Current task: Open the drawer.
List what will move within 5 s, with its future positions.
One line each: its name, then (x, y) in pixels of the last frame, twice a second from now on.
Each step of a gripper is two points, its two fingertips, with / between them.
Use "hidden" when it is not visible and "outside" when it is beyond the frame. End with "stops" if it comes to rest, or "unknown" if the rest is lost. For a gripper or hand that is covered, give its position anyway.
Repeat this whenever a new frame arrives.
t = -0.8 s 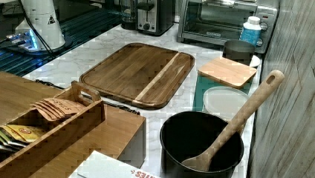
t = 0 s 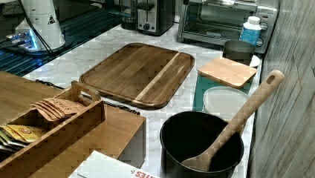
wooden drawer with black handle: (43, 135) (43, 135) (43, 135) (43, 135) (43, 135) (43, 135) (43, 135) (44, 134) (47, 131) (54, 126) (74, 109)
black robot gripper: outside outside outside (90, 67)/(120, 58) (87, 74)/(116, 65) (84, 88)/(112, 79) (81, 105)/(110, 95) (81, 106)/(112, 95) (82, 101)/(111, 90) (86, 94)/(113, 84) (103, 83)/(128, 74)

